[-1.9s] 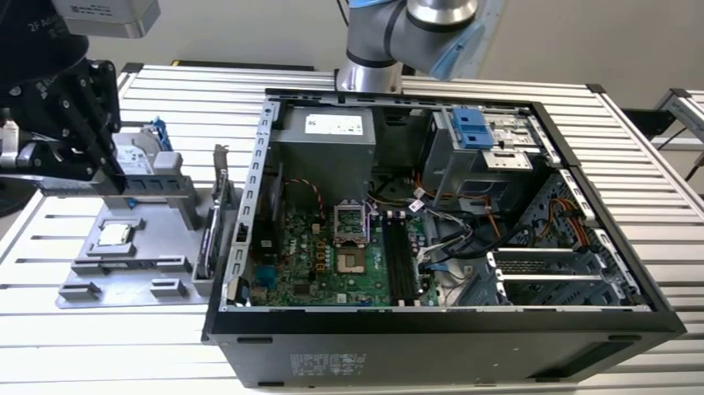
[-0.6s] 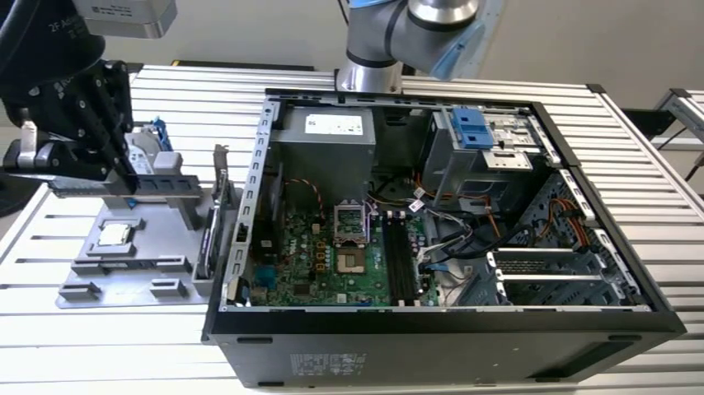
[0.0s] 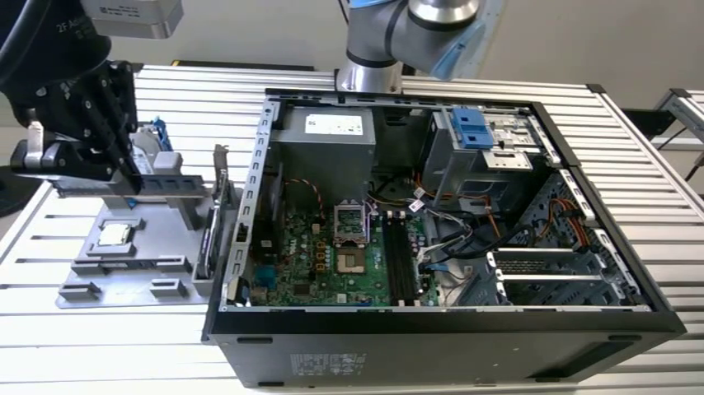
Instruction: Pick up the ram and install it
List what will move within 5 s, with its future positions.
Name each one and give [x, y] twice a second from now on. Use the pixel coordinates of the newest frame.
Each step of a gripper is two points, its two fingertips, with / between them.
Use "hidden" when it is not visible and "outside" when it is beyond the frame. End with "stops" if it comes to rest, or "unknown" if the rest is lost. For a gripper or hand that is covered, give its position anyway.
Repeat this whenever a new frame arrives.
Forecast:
RAM stick: [130, 185] [135, 185] [140, 185] [145, 185] [151, 185] [157, 185] [164, 185] [167, 185] stops
gripper: [130, 189]/[130, 189] [135, 189]/[135, 189] [140, 189]/[140, 189] [147, 189]/[147, 189] [154, 189]/[154, 189] [161, 189]/[161, 189] [166, 189]/[166, 189] [170, 189]/[170, 189] stops

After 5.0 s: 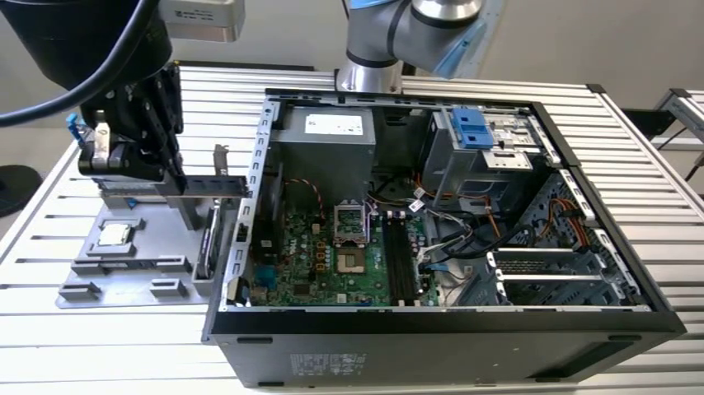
RAM stick: [173, 185] [179, 186] [186, 187] [194, 187] [201, 187] [207, 187] [212, 187] [218, 187] [223, 187] [229, 187] [235, 187]
gripper: [175, 190]/[175, 190] [182, 190]/[182, 190] [190, 190]/[190, 190] [198, 190]/[198, 190] [205, 190]/[205, 190] [211, 190]/[211, 190] [217, 190]/[217, 190] [223, 190]/[223, 190] [229, 190]/[229, 190] [234, 190]/[234, 190] [239, 190]/[239, 190]

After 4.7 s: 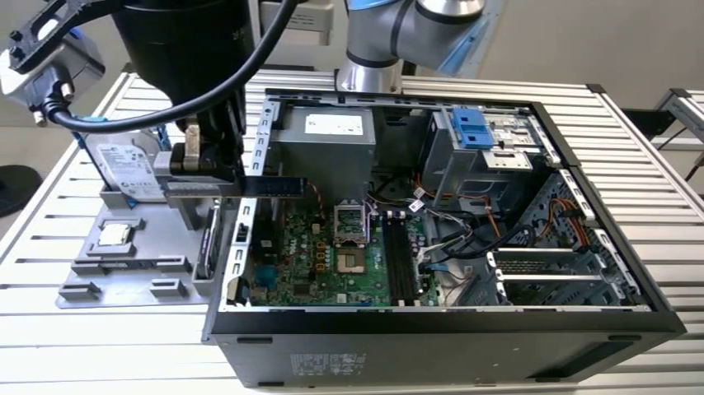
RAM stick: [231, 187] [237, 187] [243, 187] [248, 187] [252, 187] [257, 187] [263, 187] [268, 187] [274, 187] [278, 187] [282, 187]
gripper: [236, 190]/[236, 190] [241, 190]/[241, 190] [246, 190]/[246, 190] [251, 190]/[251, 190] [255, 190]/[255, 190] [260, 190]/[260, 190] [265, 190]/[265, 190] [271, 190]/[271, 190] [277, 190]/[277, 190] [281, 190]/[281, 190] [283, 190]/[283, 190]

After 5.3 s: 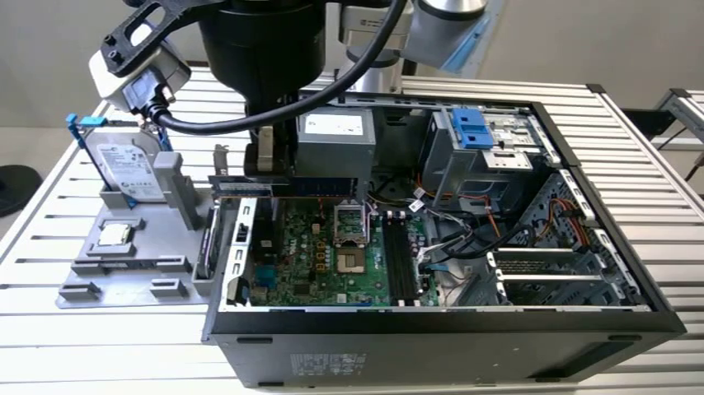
RAM stick: [284, 187] [288, 187] [292, 187] [295, 187] [298, 187] [300, 187] [303, 187] [305, 187] stops
gripper: [286, 190]/[286, 190] [290, 190]/[290, 190] [294, 190]/[294, 190] [298, 190]/[298, 190] [300, 191]/[300, 191] [302, 190]/[302, 190] [305, 191]/[305, 191] [309, 191]/[309, 191] stops

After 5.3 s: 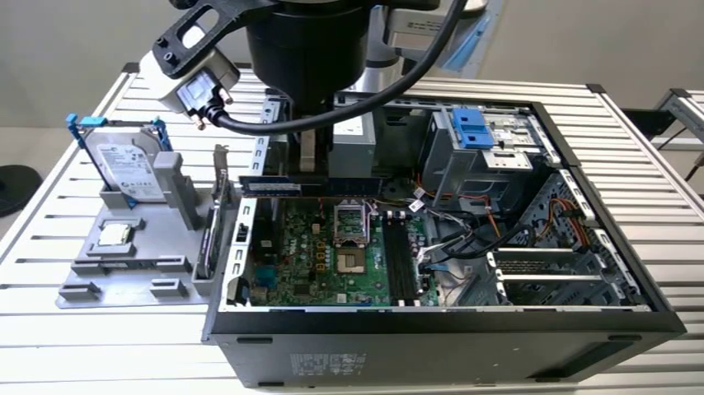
RAM stick: [311, 187] [313, 187] [314, 187] [315, 187] [316, 187] [321, 187] [326, 187] [331, 187] [336, 187] [341, 187] [345, 187]
gripper: [314, 191]/[314, 191] [315, 191]/[315, 191] [316, 191]/[316, 191] [317, 191]/[317, 191] [319, 191]/[319, 191] [322, 191]/[322, 191] [327, 191]/[327, 191] [333, 191]/[333, 191] [338, 191]/[338, 191] [343, 191]/[343, 191] [347, 191]/[347, 191]

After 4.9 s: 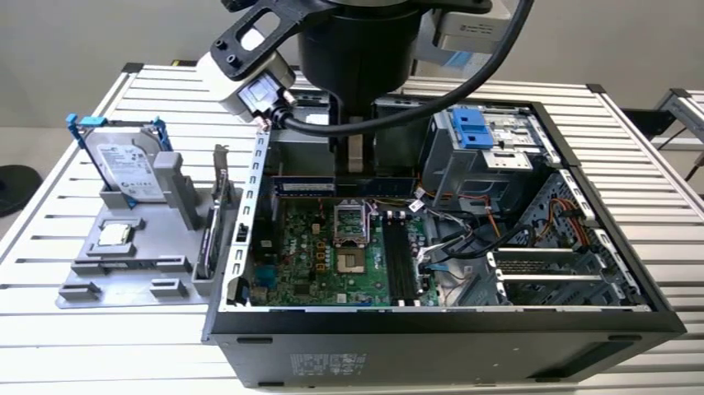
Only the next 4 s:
RAM stick: [344, 187] [348, 187] [351, 187] [353, 187] [355, 187] stops
gripper: [346, 191]/[346, 191] [350, 191]/[350, 191] [353, 191]/[353, 191] [355, 191]/[355, 191] [357, 191]/[357, 191] stops

